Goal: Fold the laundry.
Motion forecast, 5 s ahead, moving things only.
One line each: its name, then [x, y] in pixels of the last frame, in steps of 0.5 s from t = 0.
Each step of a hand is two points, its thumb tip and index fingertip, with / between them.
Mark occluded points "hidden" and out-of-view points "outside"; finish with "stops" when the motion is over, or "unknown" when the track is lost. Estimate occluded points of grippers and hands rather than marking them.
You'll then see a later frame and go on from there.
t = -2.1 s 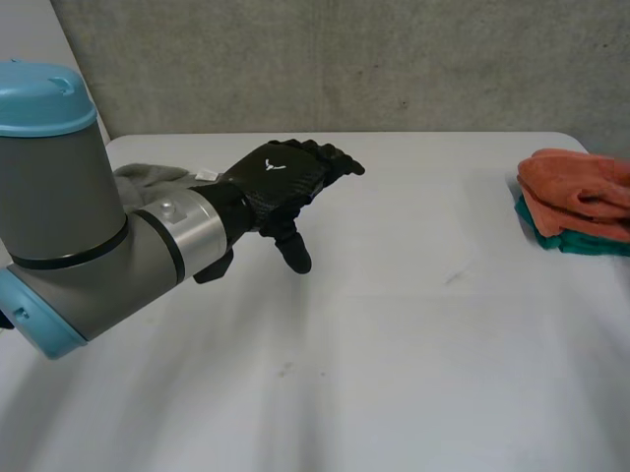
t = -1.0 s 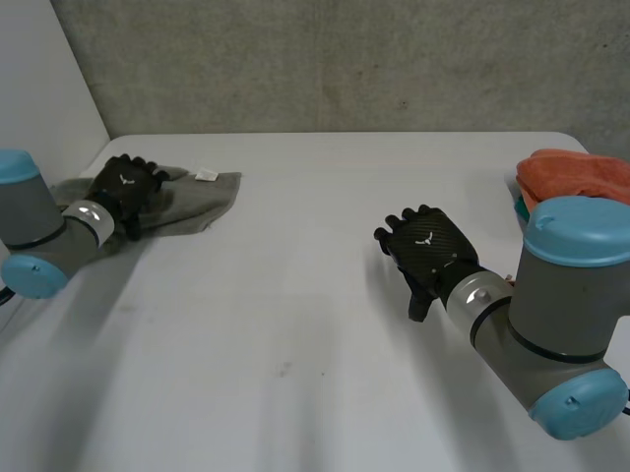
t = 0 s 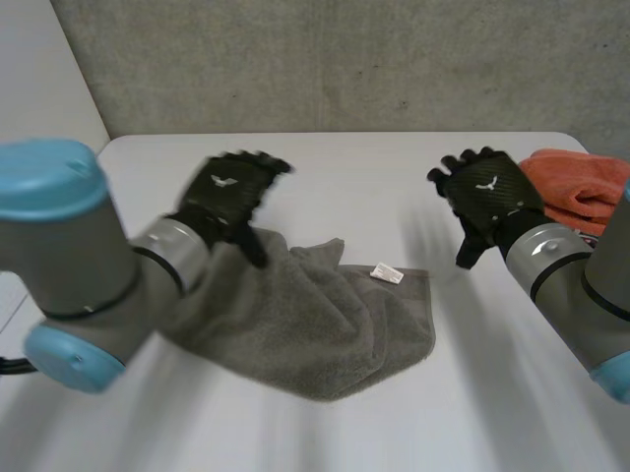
grey towel: [290, 311] [290, 311] [307, 279] [334, 227] [337, 297] [337, 297] [337, 297] [335, 296] [328, 283] [330, 267] [343, 192]
left robot hand: [262, 264]/[289, 169] [222, 284]/[258, 218] [257, 265]/[283, 217] [266, 228]/[285, 185] [264, 307]/[285, 266] [189, 331]/[216, 279] [187, 316]/[207, 278] [183, 290]/[198, 259] [168, 248]/[181, 217] [175, 205]/[187, 173] [188, 151]/[197, 118]
right robot hand: [463, 265]/[431, 175] [408, 355]/[361, 277] [400, 333]/[367, 272] [395, 281]/[378, 242] [396, 297]/[372, 263] [349, 301]/[314, 263] [336, 283]/[305, 249] [338, 300]/[297, 260] [344, 267]/[306, 233] [397, 202]/[372, 172] [466, 158]/[441, 118]

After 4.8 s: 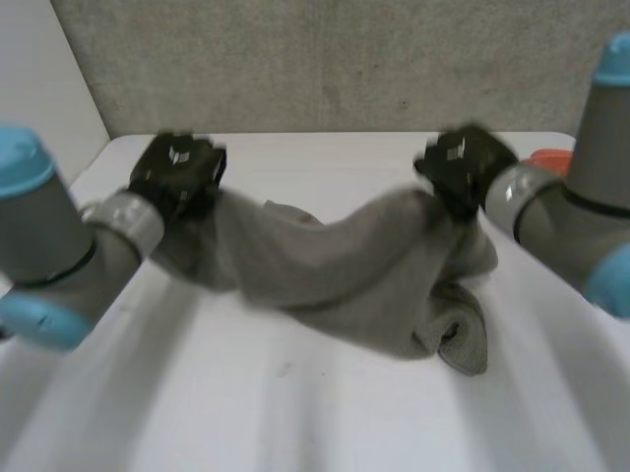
grey towel: [345, 268] [340, 77] [344, 196] [346, 266] [354, 262] [360, 256] [360, 264] [359, 282] [359, 289] [362, 278] [362, 278]
left robot hand: [207, 205]/[219, 174] [160, 71]/[163, 34] [184, 192]/[192, 155] [193, 265]/[204, 228] [190, 282]/[203, 246] [185, 296]/[196, 264] [179, 287]/[190, 256] [175, 269]/[190, 236] [185, 247]/[202, 207] [214, 220]/[229, 162] [203, 271]/[224, 187]
right robot hand: [449, 207]/[423, 174] [492, 84]/[467, 34] [463, 209]/[424, 157] [455, 298]/[410, 249] [498, 300]/[468, 264] [548, 300]/[528, 266] [563, 295]/[542, 262] [559, 281]/[532, 248] [557, 255]/[530, 207] [559, 212]/[541, 129] [553, 340]/[535, 288]

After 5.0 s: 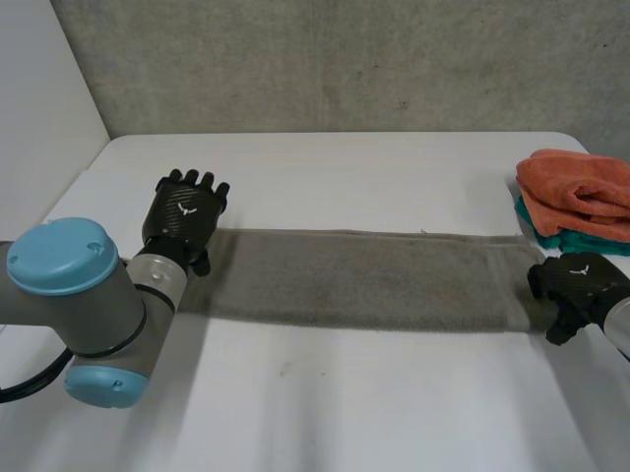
grey towel: [362, 278] [362, 278] [398, 285] [433, 292] [415, 288] [326, 292] [323, 295] [333, 301] [315, 302] [306, 304] [304, 305]
left robot hand: [203, 271]/[224, 187] [198, 269]/[219, 184] [197, 269]/[218, 184] [196, 269]/[216, 183] [179, 259]/[197, 170] [173, 254]/[191, 160] [241, 263]/[266, 166] [241, 268]/[265, 172] [283, 291]/[307, 196] [288, 288]/[318, 193] [270, 268]/[309, 171]
right robot hand: [553, 340]/[535, 288] outside outside outside outside [287, 309]/[245, 264] [409, 328]/[376, 260] [425, 271]/[398, 222] [394, 289]/[371, 210] [373, 299]/[349, 209] [361, 303]/[331, 215]

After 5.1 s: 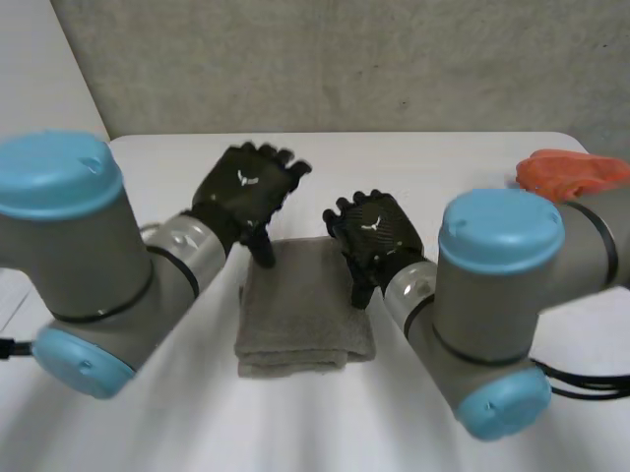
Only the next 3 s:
grey towel: [303, 306] [303, 306] [303, 304] [304, 292] [401, 218] [521, 129] [594, 75]
left robot hand: [267, 264]/[307, 167] [293, 217]/[351, 110] [297, 230]/[356, 127] [297, 235]/[356, 133] [298, 240]/[356, 139] [299, 246]/[358, 144] [299, 249]/[358, 147]
right robot hand: [358, 304]/[328, 216] [320, 370]/[285, 286] [317, 367]/[282, 286] [310, 343]/[280, 285] [411, 259]/[388, 206] [539, 160]/[525, 109] [616, 100]/[606, 51]

